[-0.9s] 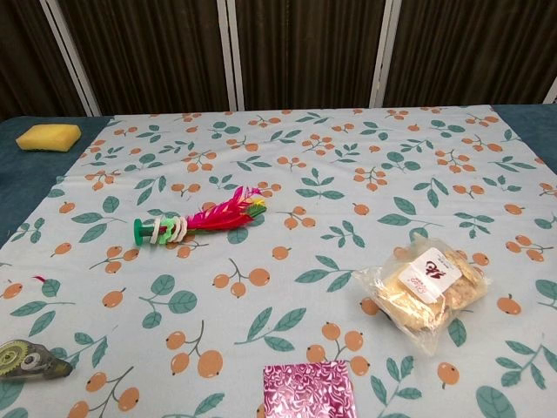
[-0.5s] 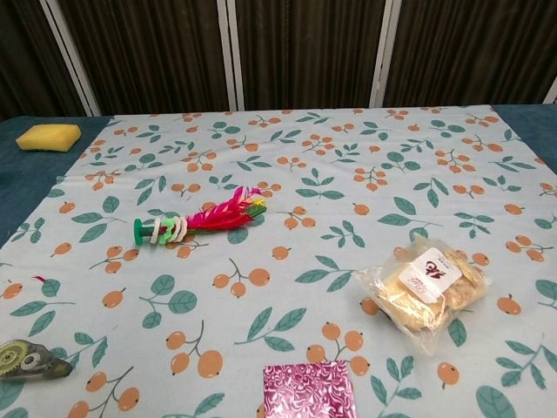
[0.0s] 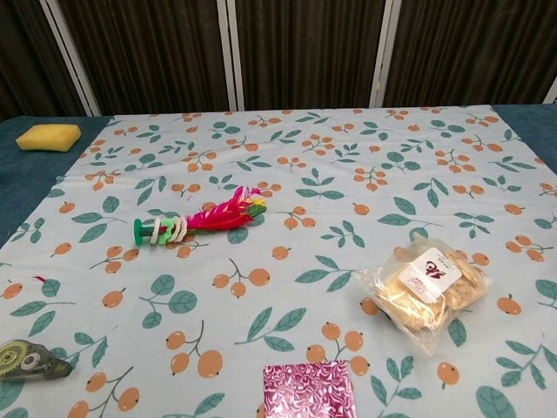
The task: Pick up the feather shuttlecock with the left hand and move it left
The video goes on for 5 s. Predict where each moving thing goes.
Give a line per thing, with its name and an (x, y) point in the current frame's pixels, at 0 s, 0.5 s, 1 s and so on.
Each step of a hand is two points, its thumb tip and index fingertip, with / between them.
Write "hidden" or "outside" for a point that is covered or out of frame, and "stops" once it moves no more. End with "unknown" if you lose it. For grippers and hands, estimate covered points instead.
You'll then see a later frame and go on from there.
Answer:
colorful feather shuttlecock: (204, 219) (204, 219) (204, 219) (204, 219) (204, 219) (204, 219) (206, 220) (207, 219) (218, 201) (220, 181) (178, 171)
left robot hand: outside (178, 179)/(173, 161) (197, 192)/(199, 180) (220, 211)/(230, 205) (227, 217)/(237, 210) (226, 216)/(235, 211) (229, 213)/(236, 210) (231, 210)/(238, 208) (244, 184)/(250, 181) (230, 152)/(239, 145) (169, 128)/(179, 112)

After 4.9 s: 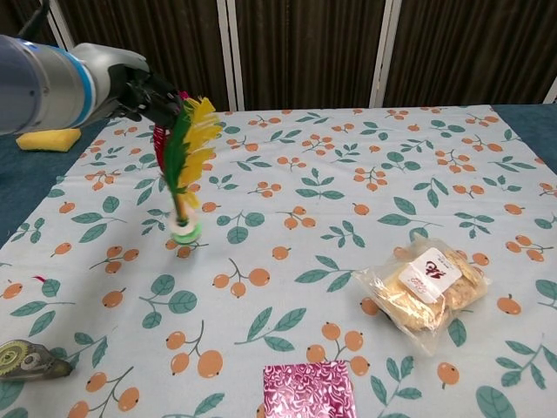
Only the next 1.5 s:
colorful feather shuttlecock: (184, 164) (151, 198) (136, 213) (132, 209)
left robot hand: (176, 124)/(184, 106) (141, 143)/(155, 137) (125, 158)/(145, 153) (128, 128)/(139, 85)

